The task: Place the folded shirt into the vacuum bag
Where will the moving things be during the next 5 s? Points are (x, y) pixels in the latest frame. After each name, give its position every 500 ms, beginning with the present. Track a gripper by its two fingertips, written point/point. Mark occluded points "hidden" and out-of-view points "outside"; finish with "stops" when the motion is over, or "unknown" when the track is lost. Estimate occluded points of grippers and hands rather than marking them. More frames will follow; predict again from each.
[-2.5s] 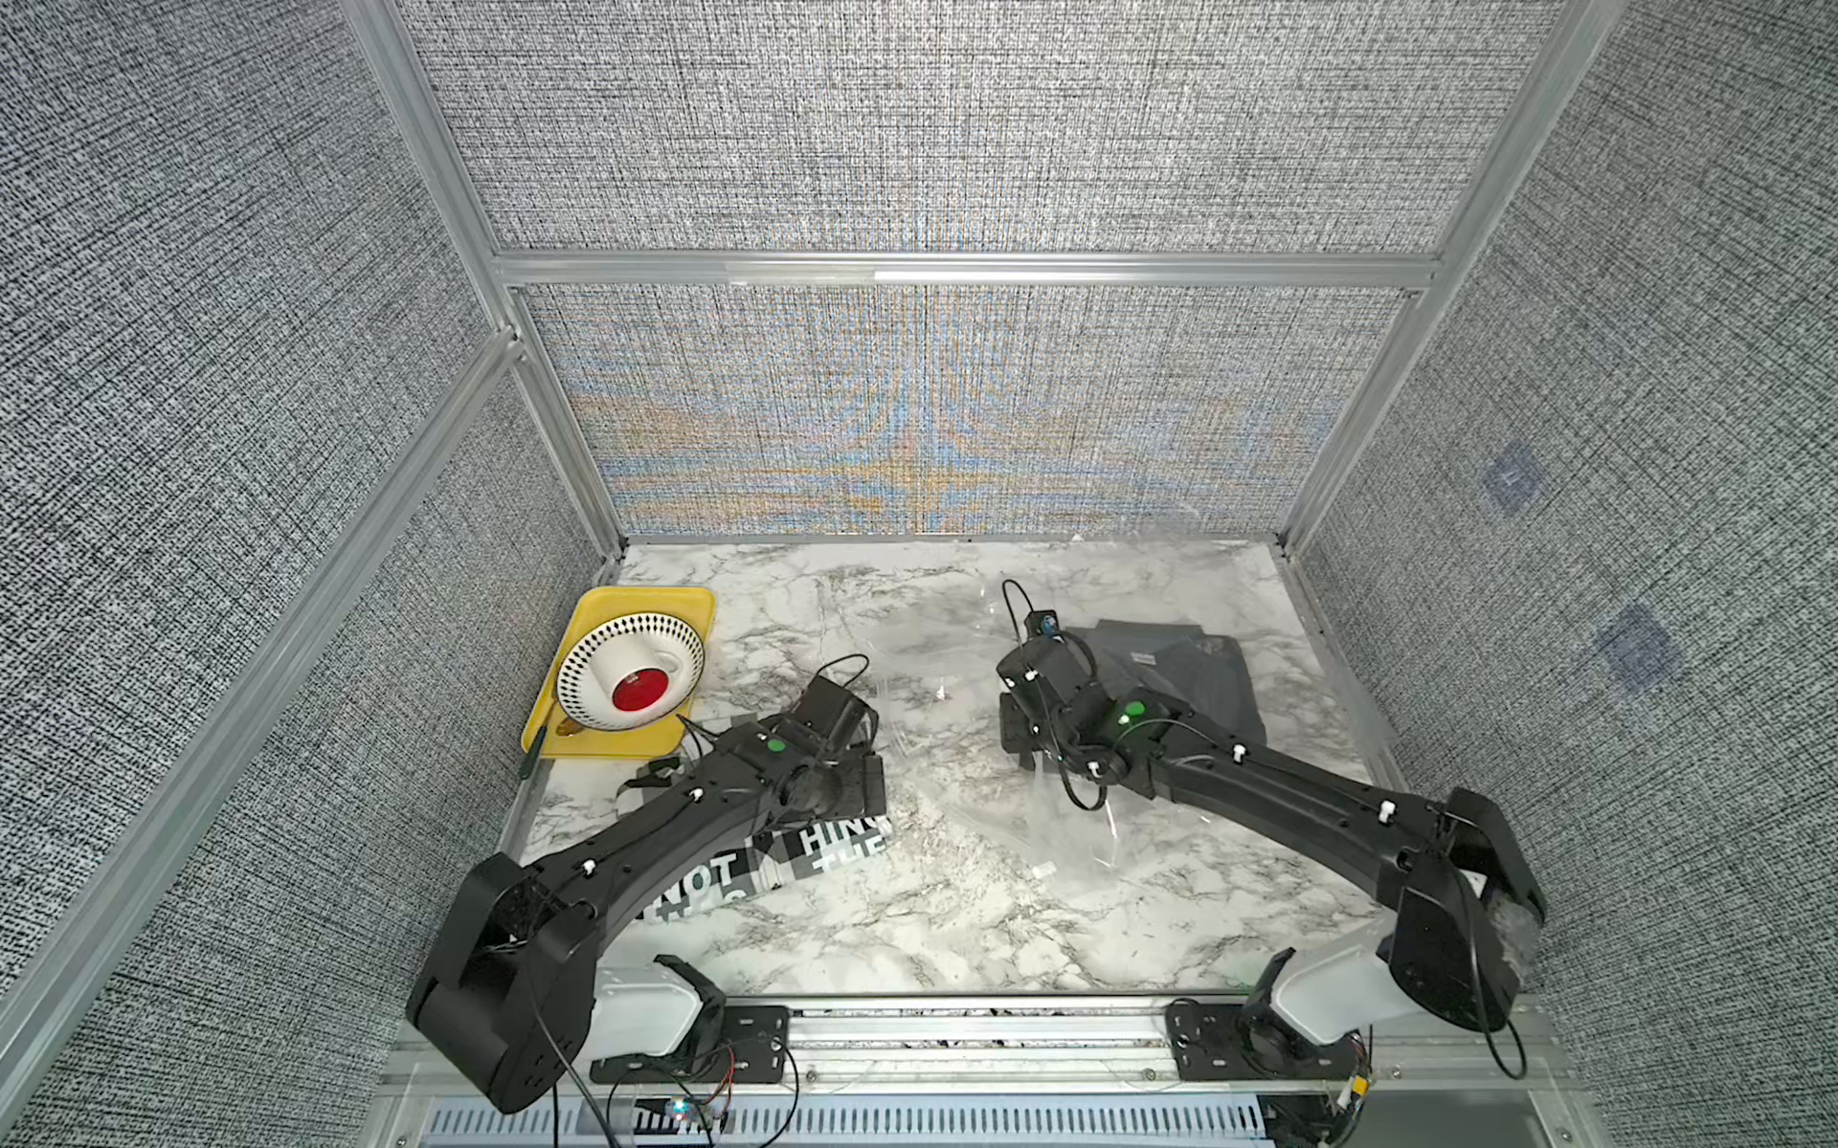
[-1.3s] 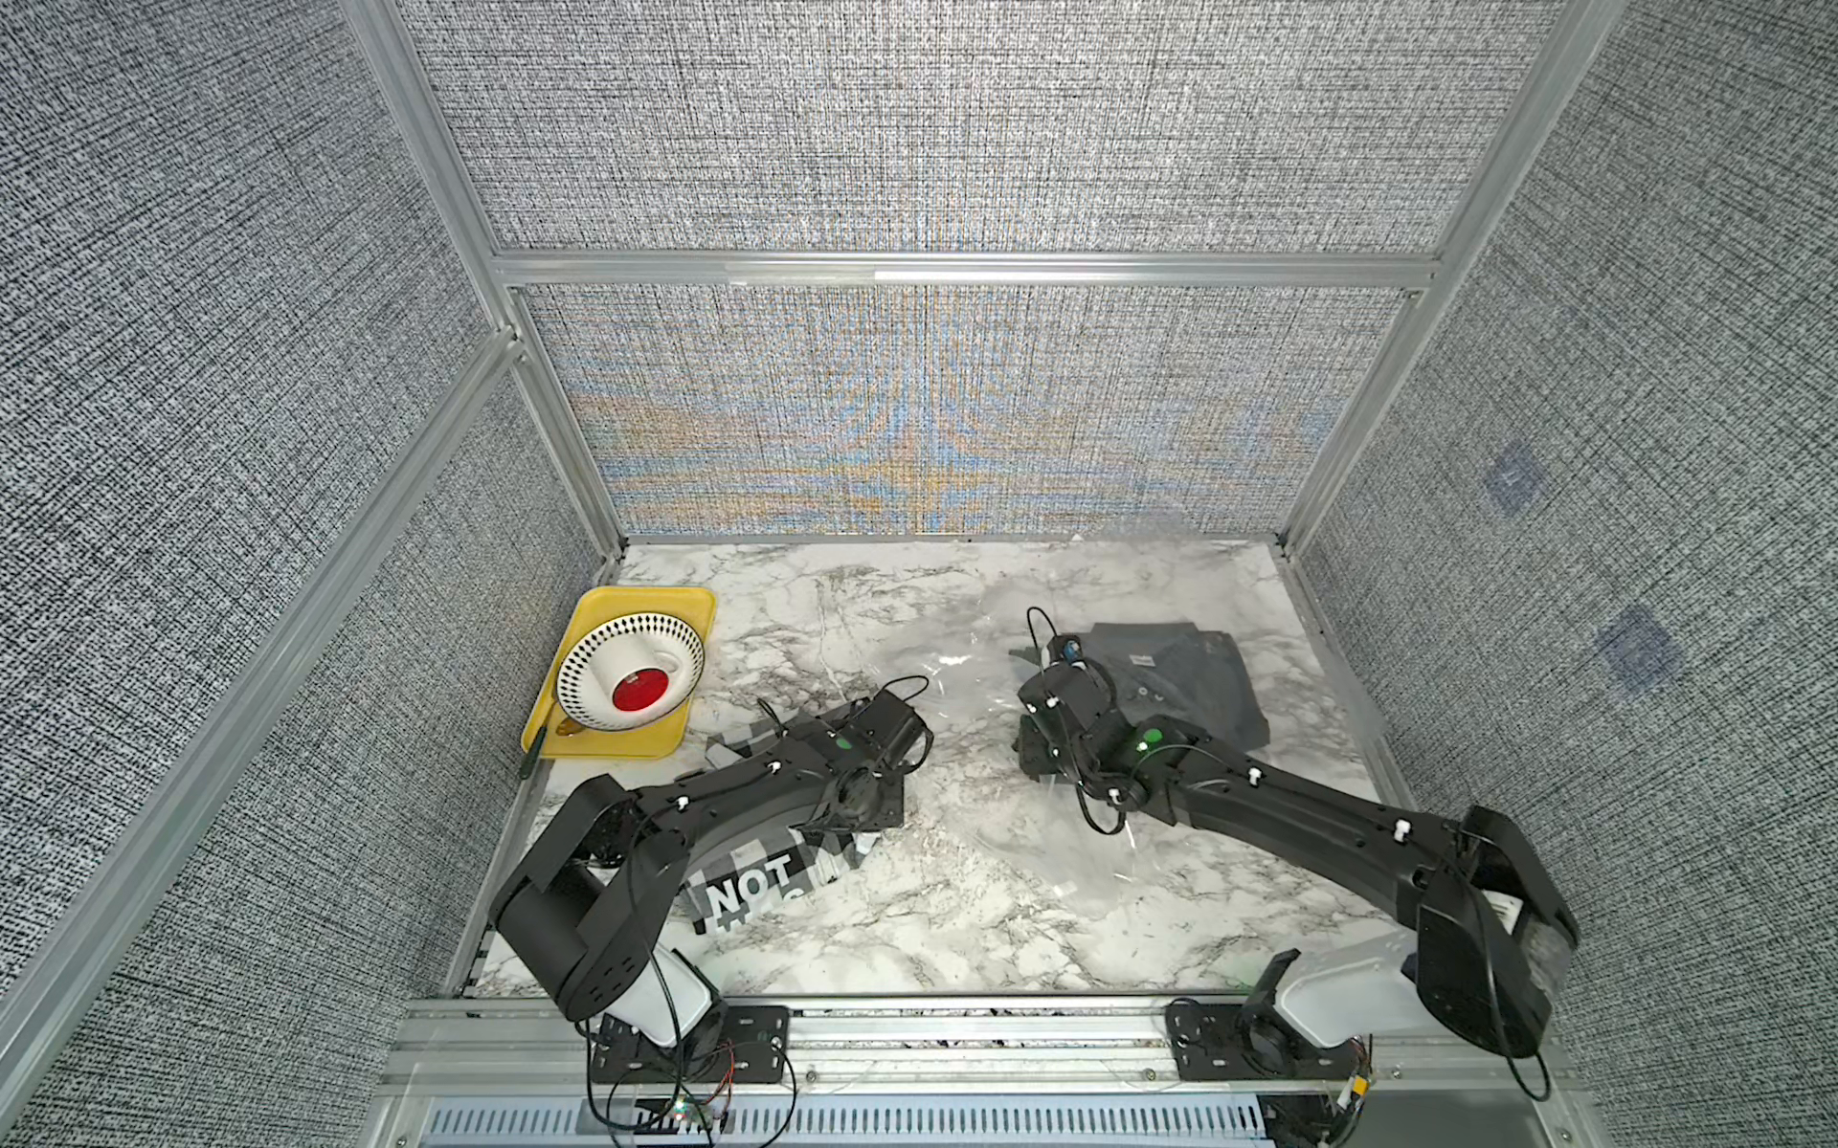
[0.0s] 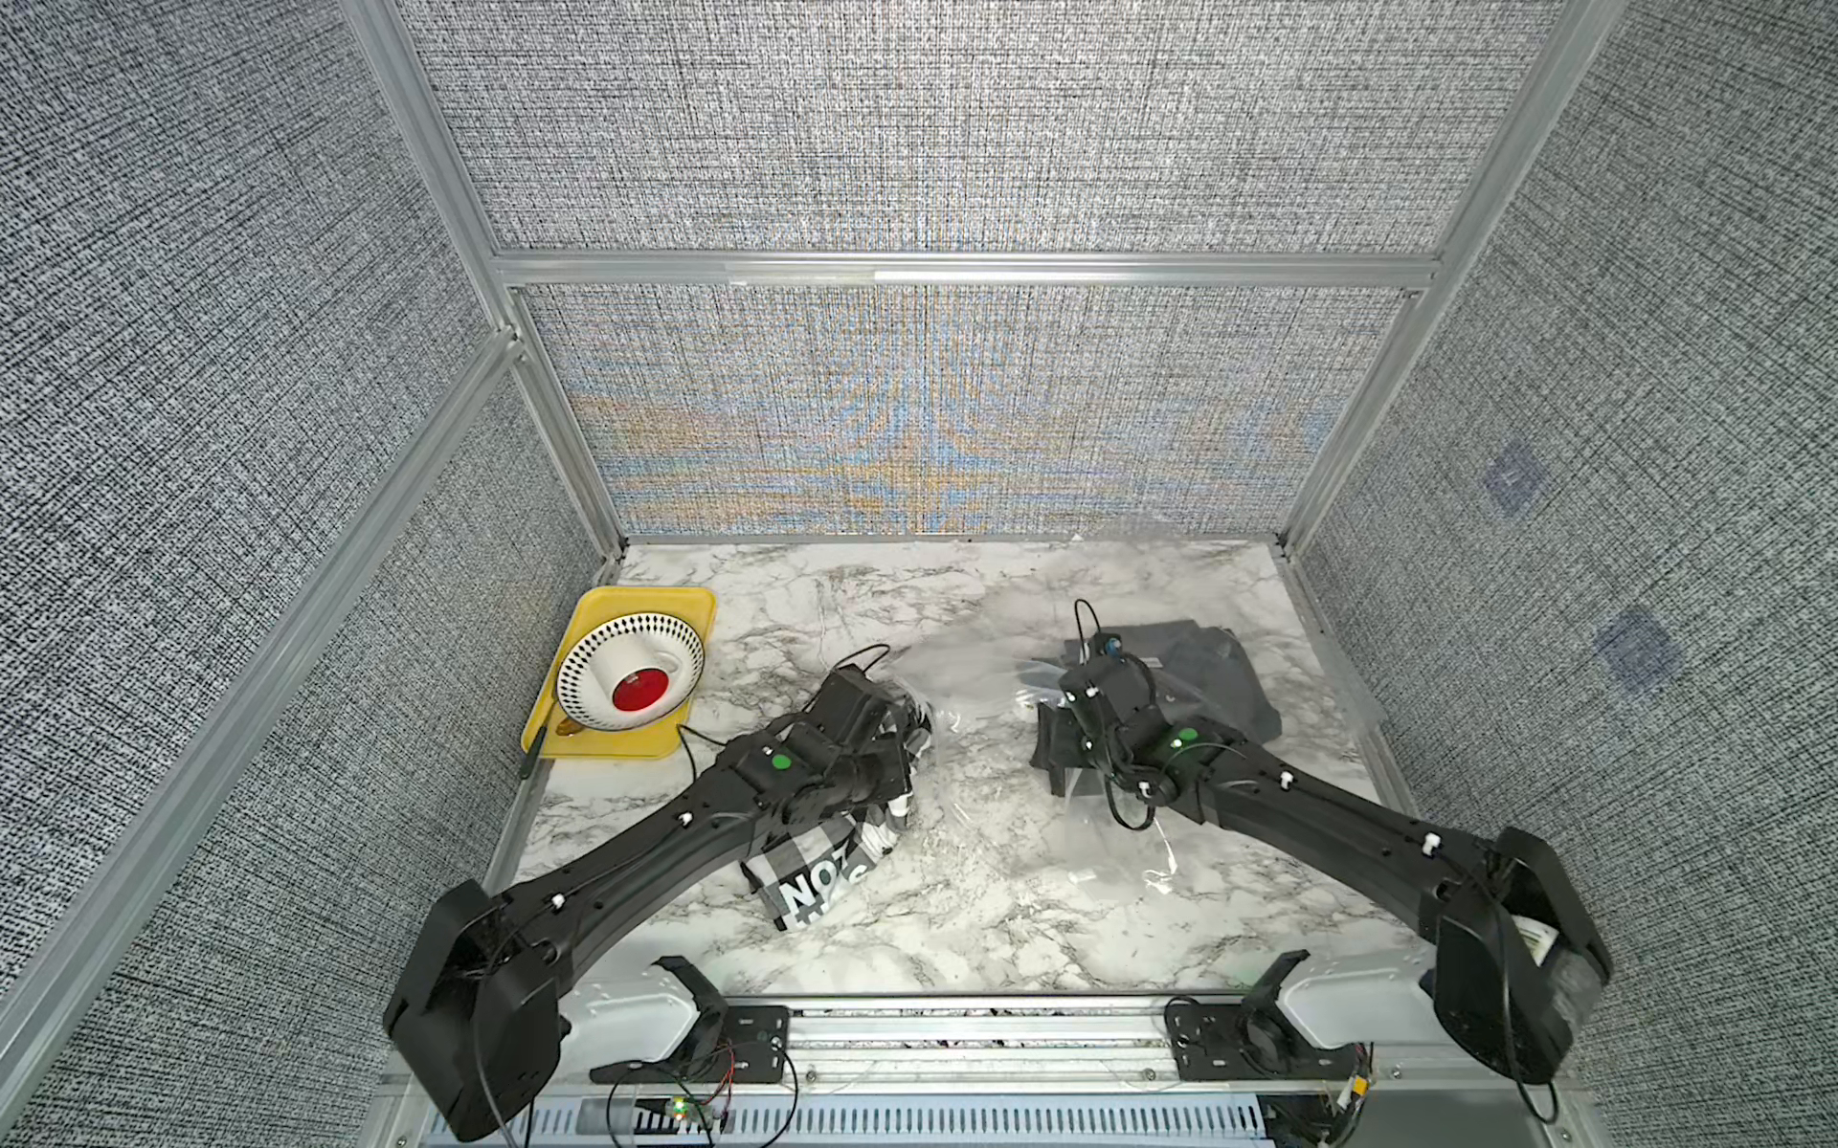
black and white plaid shirt: (836, 815) (851, 819) (867, 823) (884, 826) (908, 830) (933, 835) (939, 834) (940, 830) stops
robot's left gripper: (897, 770)/(903, 769) (879, 779)/(884, 778) (934, 769)/(938, 768) (958, 776)/(962, 774) (986, 780)/(990, 779) (1006, 757)/(1010, 756) (930, 755)/(993, 751) (879, 783)/(925, 768) (966, 767)/(994, 753) (959, 753)/(1010, 734) (869, 750)/(934, 749)
robot's right gripper: (1071, 723)/(1071, 723) (1040, 705)/(1040, 705) (1030, 716)/(1030, 716) (1028, 724)/(1028, 724) (1010, 717)/(1010, 717) (1026, 731)/(1027, 731) (1034, 735)/(1034, 735) (1032, 733)/(1032, 733) (1028, 722)/(1028, 722) stops

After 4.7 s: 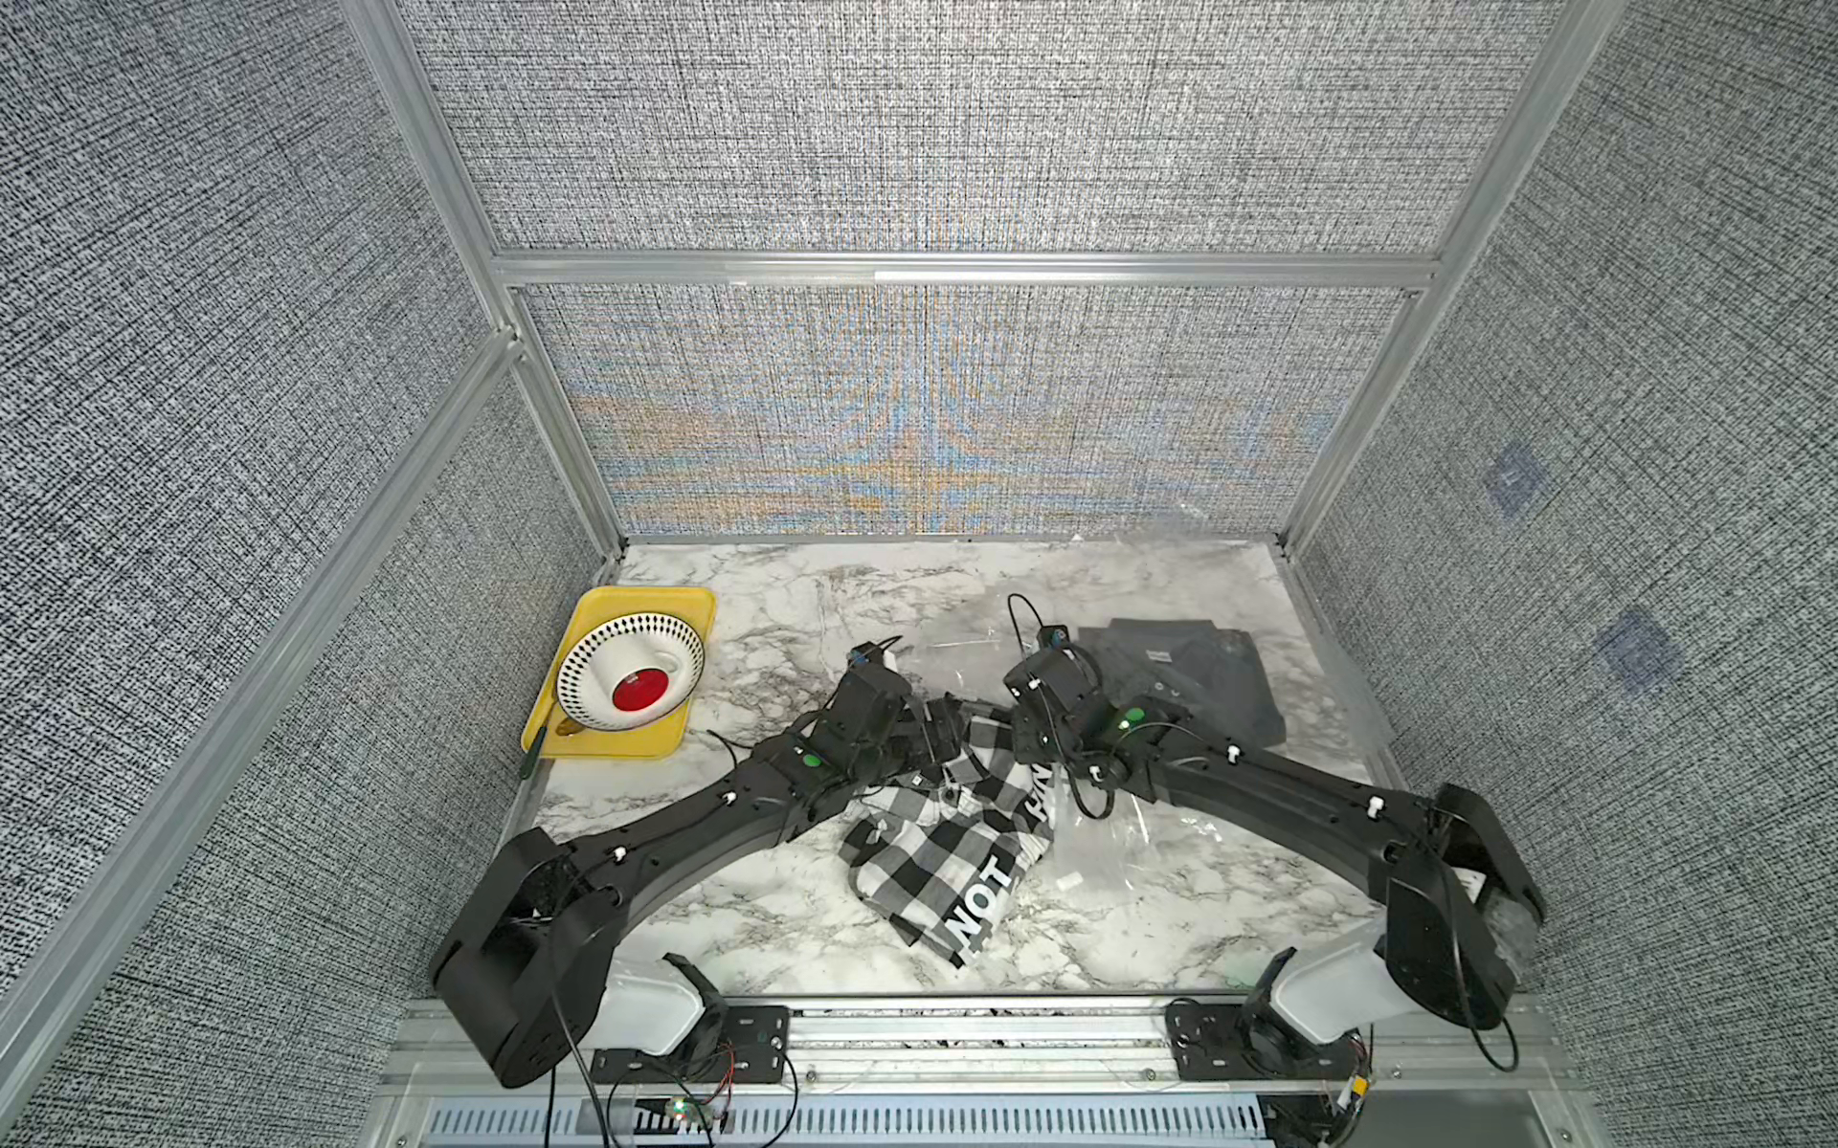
black and white plaid shirt: (951, 827) (951, 824) (951, 821) (951, 818) (949, 816) (948, 813) (948, 810) (948, 799) (939, 781) stops
robot's left gripper: (904, 741)/(962, 723) (885, 742)/(949, 751) (938, 748)/(950, 750) (955, 726)/(959, 727) (972, 720)/(977, 721) (893, 738)/(953, 743) (912, 741)/(959, 744) (949, 712)/(953, 712) (883, 721)/(940, 723) (908, 767)/(958, 764) (991, 787)/(1040, 785)

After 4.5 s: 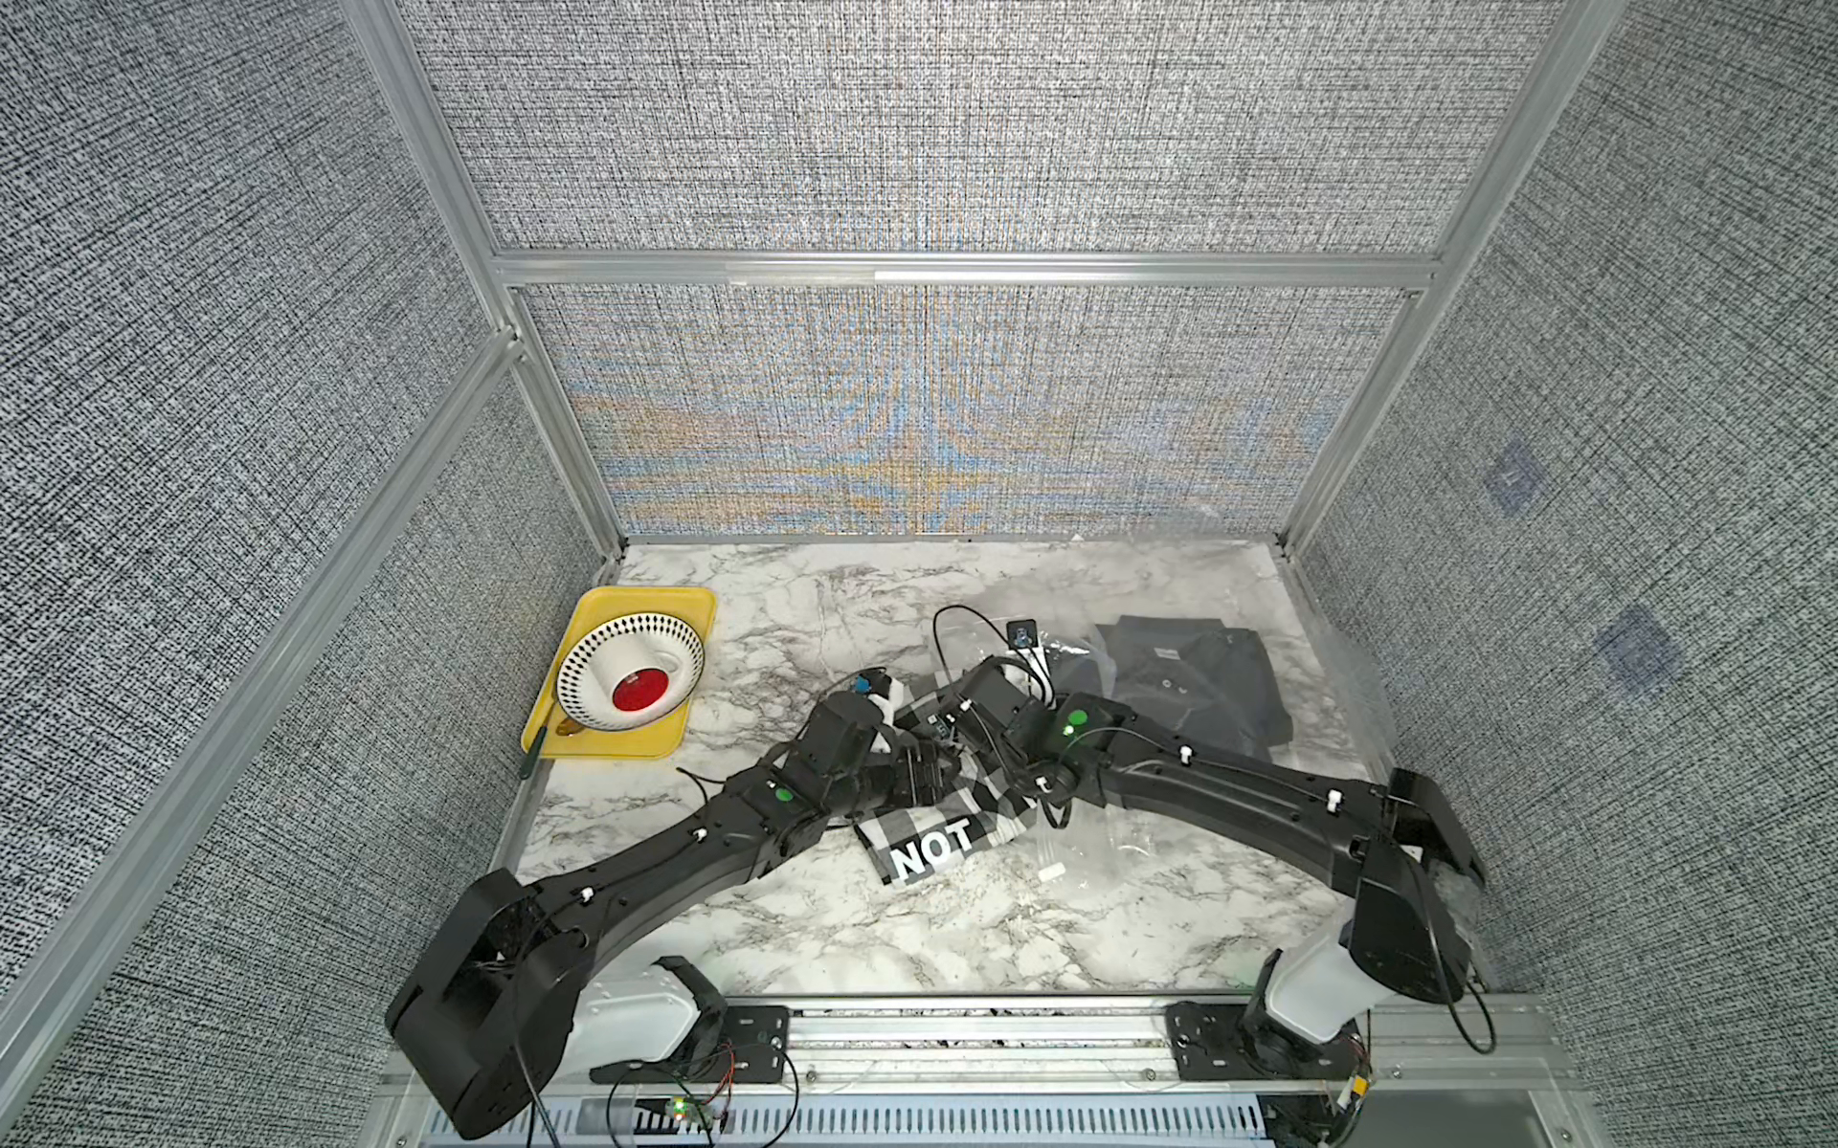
black and white plaid shirt: (939, 784) (938, 784) (937, 785) (936, 786) (930, 786) (944, 798) stops
robot's left gripper: (908, 767)/(958, 764) (991, 787)/(1039, 785) (1020, 780)/(1082, 798) (1043, 784)/(1053, 787) (1021, 788)/(1024, 788) (1042, 757)/(1045, 757) (1065, 719)/(1067, 719) (1070, 768)/(1095, 761) (1013, 782)/(1070, 783) (922, 759)/(984, 754) (889, 730)/(960, 719)
robot's right gripper: (1030, 701)/(1031, 701) (1015, 703)/(1015, 703) (1039, 705)/(1040, 705) (1039, 697)/(1039, 697) (1028, 708)/(1028, 708) (1034, 709)/(1034, 709) (1036, 712)/(1036, 712) (1034, 702)/(1034, 702) (1043, 661)/(1043, 661) (1021, 689)/(1021, 689) (1015, 681)/(1015, 681)

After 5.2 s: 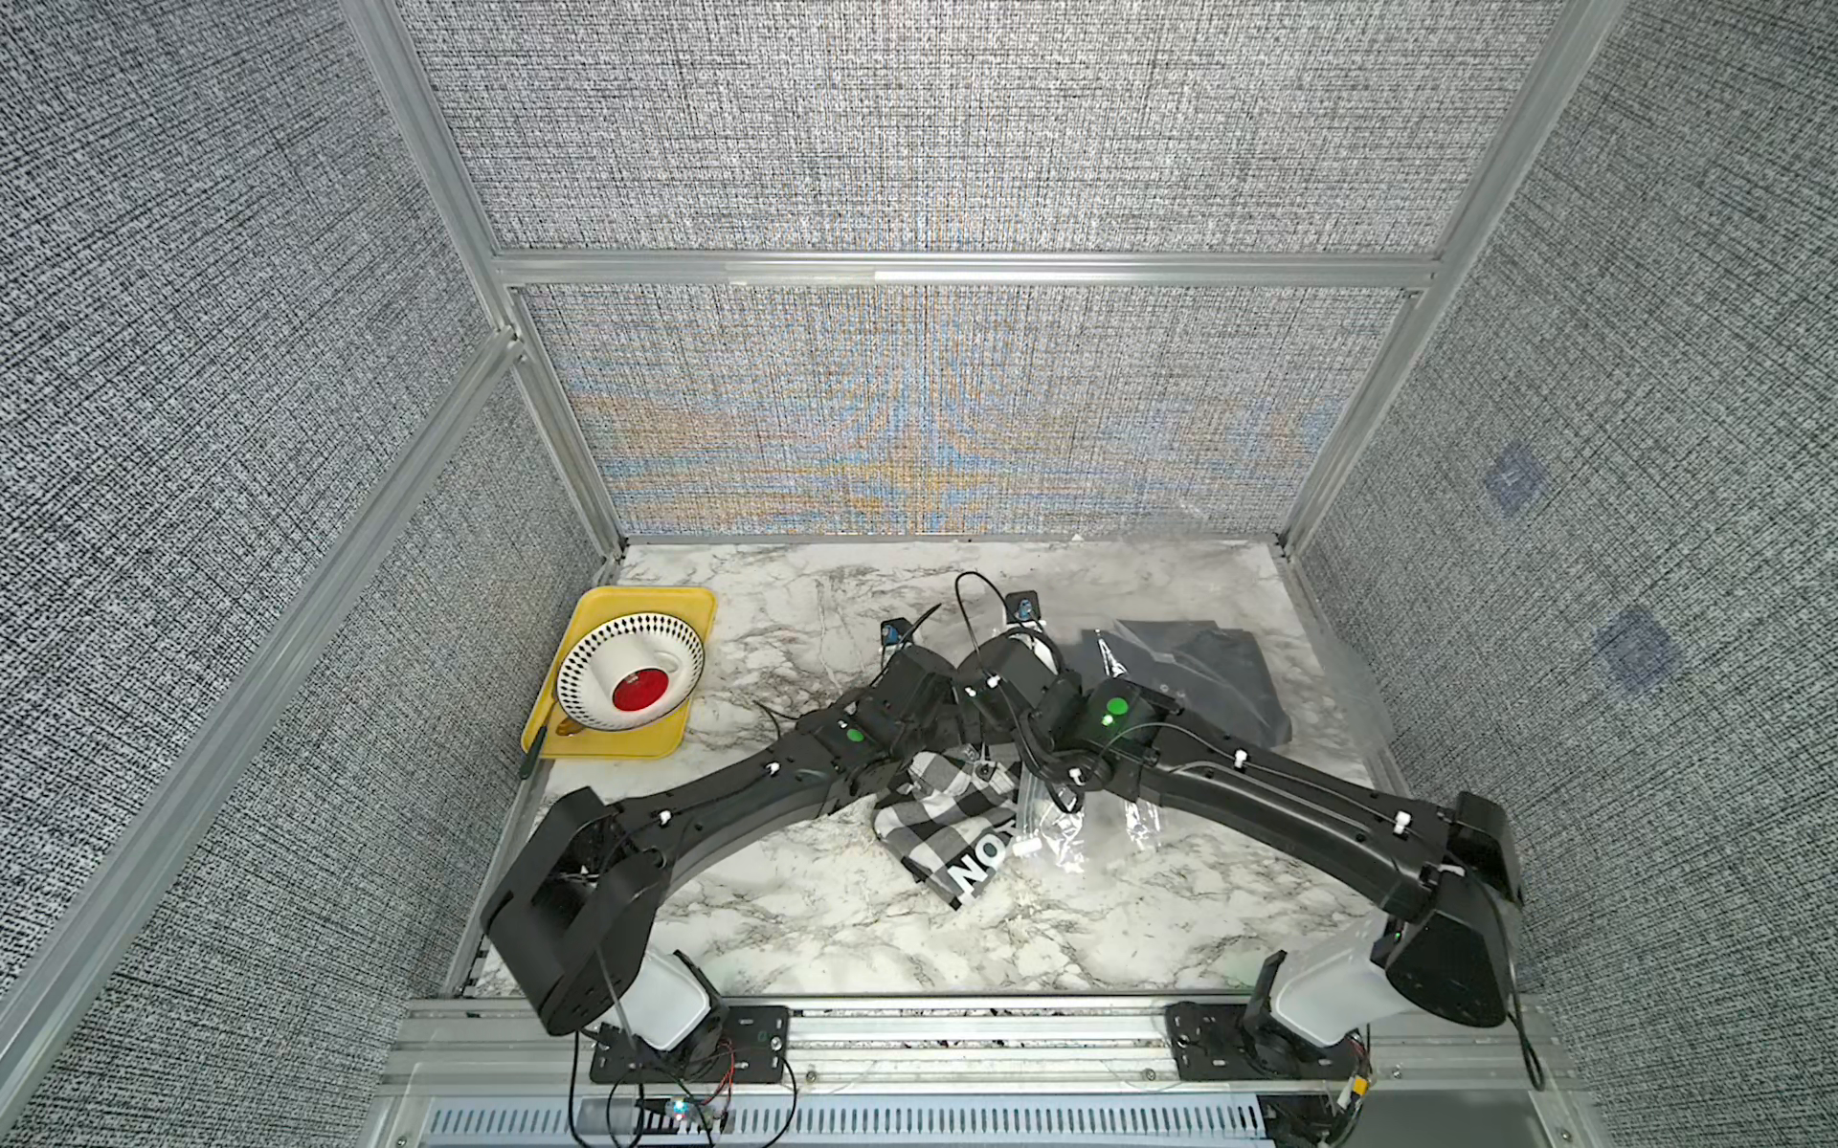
black and white plaid shirt: (956, 804) (956, 804) (954, 804) (954, 804) (950, 802) (942, 797) (939, 792) (941, 791) (942, 788) (931, 777) (918, 776)
dark gray folded garment: (1192, 683) (1192, 683) (1192, 683) (1192, 683) (1188, 685) (1184, 688) (1180, 692) (1177, 695) (1173, 697) (1165, 697) (1155, 696)
robot's left gripper: (904, 710)/(974, 699) (904, 708)/(969, 692) (861, 707)/(923, 683) (817, 718)/(878, 692) (886, 711)/(954, 708) (817, 669)/(881, 648) (842, 710)/(900, 706) (951, 689)/(994, 705) (973, 705)/(1011, 722) (984, 700)/(1024, 719) (961, 676)/(1013, 709)
robot's right gripper: (1013, 679)/(1013, 679) (1010, 683)/(1010, 683) (1004, 689)/(1004, 689) (1001, 685)/(1001, 685) (994, 677)/(994, 677) (998, 685)/(999, 685) (994, 663)/(994, 663) (984, 663)/(984, 663) (995, 649)/(995, 649) stops

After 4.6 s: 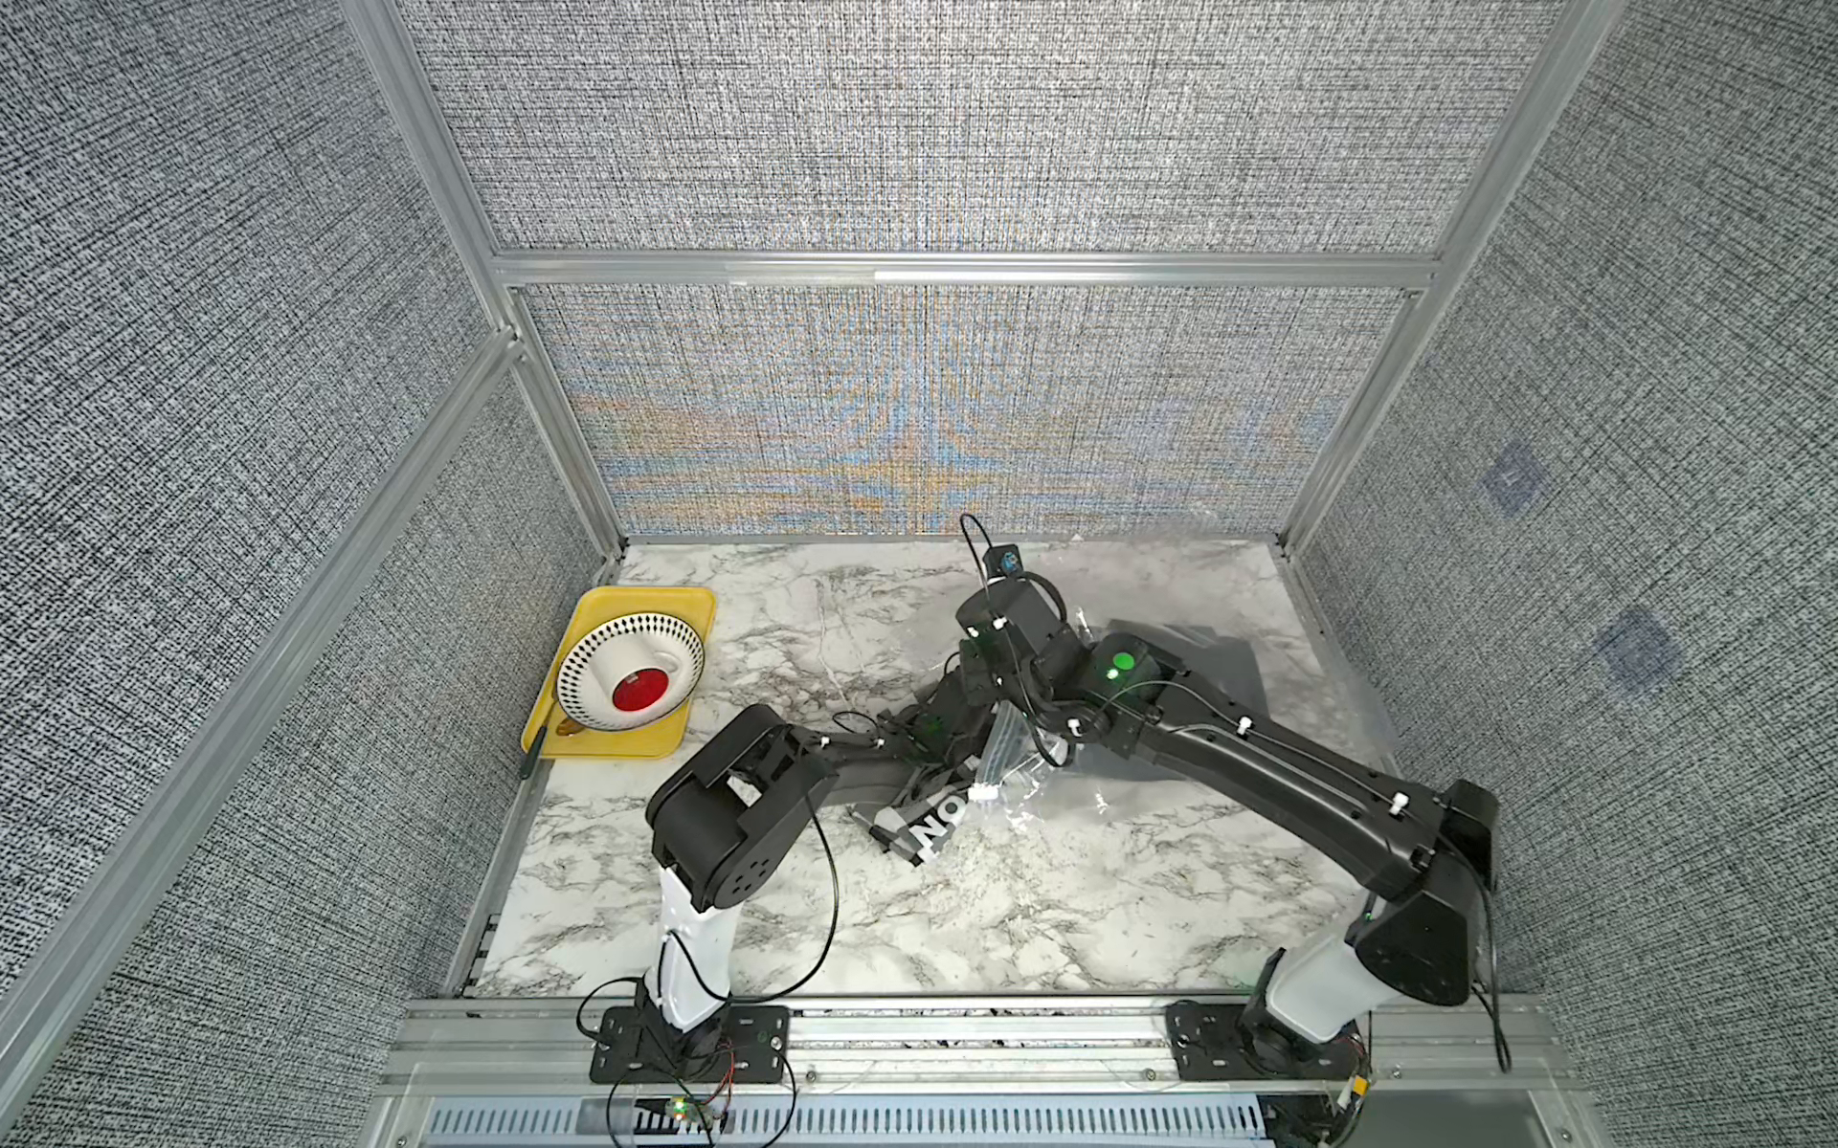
black and white plaid shirt: (928, 775) (915, 776) (903, 777) (890, 778) (902, 780) (912, 779) (914, 776) (922, 759) (945, 743) (964, 733) (1036, 688)
robot's left gripper: (975, 693)/(1024, 718) (958, 671)/(1011, 704) (972, 687)/(980, 691) (957, 711)/(961, 712) (993, 722)/(996, 724) (1000, 721)/(1003, 722) (998, 707)/(1002, 709) (1009, 687)/(1012, 689) (1057, 692)/(1061, 694) (1067, 694)/(1070, 696) (1091, 650)/(1093, 650)
robot's right gripper: (985, 642)/(985, 642) (989, 648)/(990, 648) (976, 666)/(976, 666) (951, 668)/(951, 668) (942, 672)/(942, 672) (979, 652)/(979, 652) (935, 682)/(935, 682) (926, 660)/(926, 660) (935, 665)/(935, 665) (947, 689)/(947, 689) (929, 689)/(929, 689)

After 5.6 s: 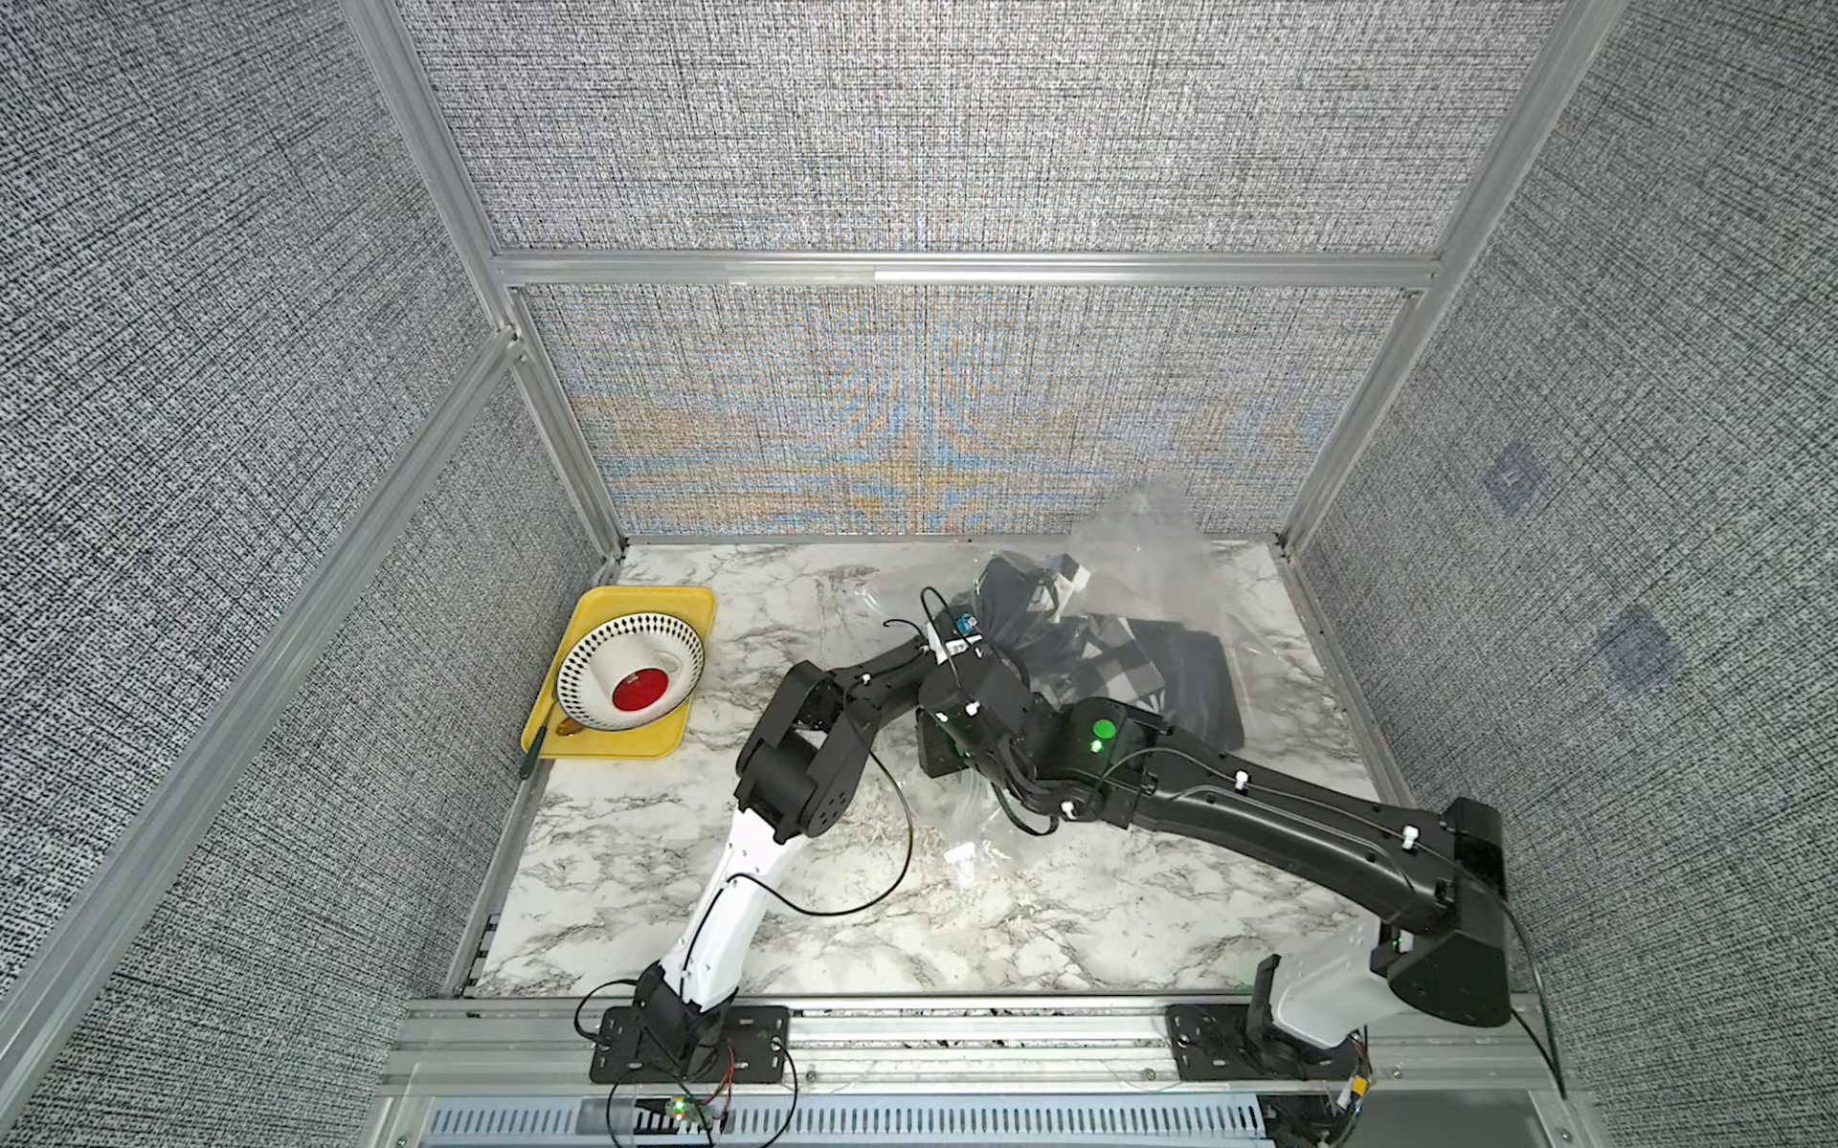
black and white plaid shirt: (1086, 660) (1106, 654) (1137, 649) (1130, 656) (1119, 666) (1116, 672) stops
clear plastic vacuum bag: (1086, 663) (1088, 663) (1094, 651) (1097, 661) (1093, 663) (1084, 665) (1076, 668) (1071, 673) (1068, 687) (1057, 704) (1054, 709)
robot's left gripper: (1110, 654)/(1113, 654) (1131, 654)/(1134, 655) (1164, 617)/(1166, 617) (1129, 648)/(1148, 649) (1050, 673)/(1105, 682) (1023, 709)/(1073, 724) (968, 724)/(1025, 744) (891, 764)/(954, 780) (794, 750)/(862, 742) (771, 731)/(841, 707) (791, 697)/(860, 673)
robot's right gripper: (927, 706)/(927, 706) (941, 700)/(941, 700) (936, 695)/(936, 694) (939, 714)/(939, 714) (953, 678)/(953, 678) (964, 653)/(964, 653) (974, 646)/(974, 646) (970, 656)/(970, 656) (931, 719)/(931, 719) (892, 737)/(892, 737) (874, 735)/(928, 712)

